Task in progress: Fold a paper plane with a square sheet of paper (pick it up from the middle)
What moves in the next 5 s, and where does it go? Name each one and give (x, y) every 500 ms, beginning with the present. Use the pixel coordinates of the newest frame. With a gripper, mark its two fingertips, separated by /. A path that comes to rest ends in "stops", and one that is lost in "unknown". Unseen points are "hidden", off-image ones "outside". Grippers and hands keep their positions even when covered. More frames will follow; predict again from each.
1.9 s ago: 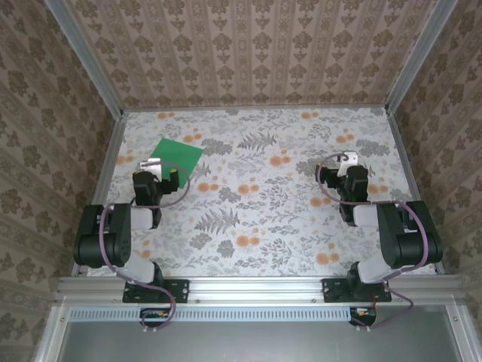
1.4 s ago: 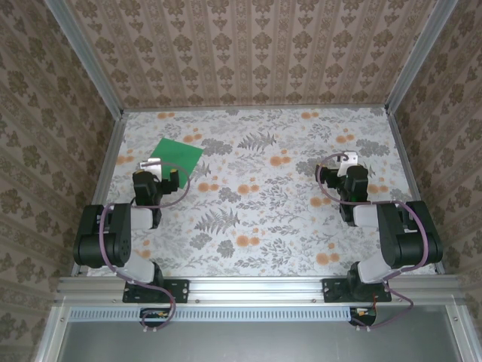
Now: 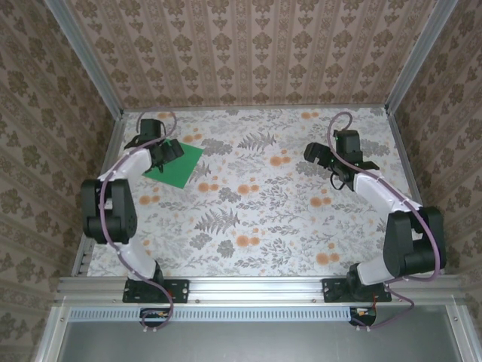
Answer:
green paper sheet: (173, 163) (176, 164) (189, 168) (235, 192) (235, 192) (244, 195) (256, 202) (267, 209) stops
robot's left gripper: (153, 163)/(175, 151) (172, 165)/(194, 155) (195, 173)/(217, 168) (237, 198)/(260, 198) (197, 174)/(218, 161) (173, 187)/(193, 170) (176, 188)/(195, 172) stops
robot's right gripper: (310, 151)/(333, 159) (300, 159)/(321, 169) (300, 160)/(322, 170) (305, 161)/(327, 171) (259, 178)/(278, 181) (234, 193)/(252, 194) (267, 214)/(288, 212) (259, 205)/(281, 193) (260, 215)/(279, 202) (261, 215)/(280, 202) (263, 212)/(277, 204)

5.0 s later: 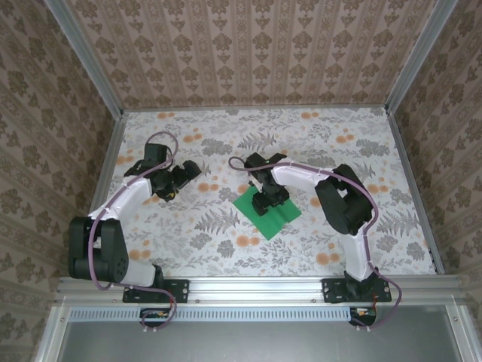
green paper sheet: (267, 208) (242, 203) (247, 201) (253, 200) (259, 200) stops
robot's left gripper: (178, 190)/(196, 174) (187, 190)/(204, 175) (199, 191)/(216, 177) (212, 196)/(227, 185) (228, 193)/(240, 185) (234, 192)/(245, 186) (231, 189)/(242, 182) (231, 189)/(241, 182) (232, 190)/(242, 183) (236, 191)/(244, 185) (242, 189)/(247, 186)
robot's right gripper: (263, 212)/(277, 204) (239, 204)/(246, 204) (247, 200)/(258, 202) (254, 198)/(270, 199) (261, 199)/(275, 199) (262, 200)/(276, 201) stops

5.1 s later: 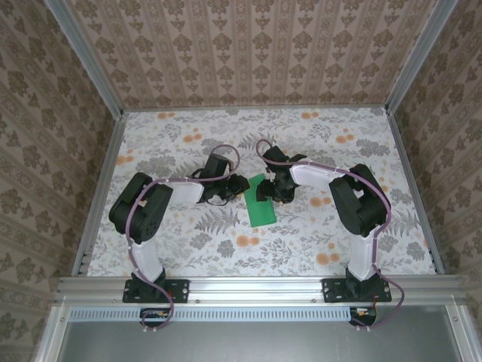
robot's right gripper: (263, 202)/(279, 203) (263, 202)/(279, 203) (261, 199)/(277, 200) (263, 191)/(269, 192) (256, 195)/(258, 195) (260, 196)/(261, 197) (270, 199)/(271, 199) (258, 188)/(258, 188) (263, 193)/(263, 193) (271, 186)/(271, 186) (262, 187)/(262, 187)

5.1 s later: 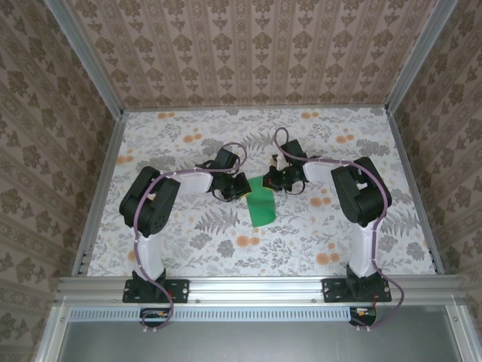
robot's left gripper: (247, 194)/(248, 194) (247, 194)/(248, 194) (247, 194)/(248, 194) (247, 194)/(248, 194) (247, 194)/(248, 194) (247, 194)/(248, 194) (247, 194)/(247, 194) (247, 194)/(248, 194) (247, 194)/(248, 194) (242, 191)/(249, 189) (205, 180)/(218, 172)
robot's right gripper: (263, 186)/(263, 186) (263, 176)/(263, 176) (267, 176)/(267, 176) (267, 179)/(267, 179) (267, 203)/(267, 203) (268, 210)/(268, 210) (273, 220)/(273, 220) (264, 206)/(264, 206) (270, 220)/(270, 220) (265, 221)/(265, 221) (257, 191)/(258, 191)

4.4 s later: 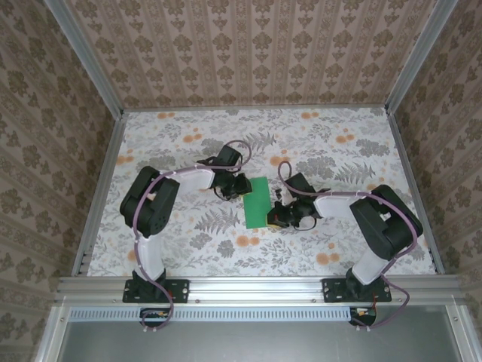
green paper sheet: (257, 203) (262, 203) (267, 202) (272, 202) (263, 201) (255, 201) stops
robot's left gripper: (245, 193)/(249, 192) (211, 175)/(223, 168) (190, 188)/(207, 178) (187, 190)/(207, 180) (218, 206)/(229, 201) (244, 213)/(248, 212) (241, 213)/(245, 211) (237, 205)/(241, 203) (248, 205)/(250, 204) (252, 210)/(252, 209) (251, 211)/(251, 211)
robot's right gripper: (267, 223)/(267, 223) (258, 192)/(259, 192) (256, 192)/(258, 192) (275, 194)/(277, 195) (255, 192)/(256, 193) (264, 187)/(265, 187) (270, 189)/(271, 189) (276, 202)/(278, 203) (264, 204)/(264, 204) (259, 208)/(259, 208) (258, 210)/(258, 210)

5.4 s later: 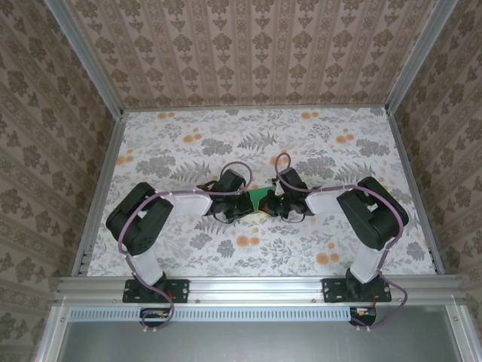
robot's left gripper: (250, 211)/(251, 211) (249, 212)/(250, 212) (250, 212)/(250, 211) (250, 209)/(251, 209) (252, 209)/(252, 209) (249, 207)/(249, 207) (254, 202)/(255, 202) (259, 205)/(259, 205) (245, 209)/(245, 209) (229, 209)/(229, 209) (199, 191)/(211, 184)
robot's right gripper: (258, 210)/(258, 210) (269, 208)/(269, 208) (289, 202)/(289, 202) (270, 206)/(270, 206) (270, 206)/(270, 206) (268, 205)/(268, 205) (270, 205)/(270, 205) (270, 205)/(270, 205) (271, 206)/(271, 206) (271, 206)/(271, 206) (267, 190)/(270, 192)

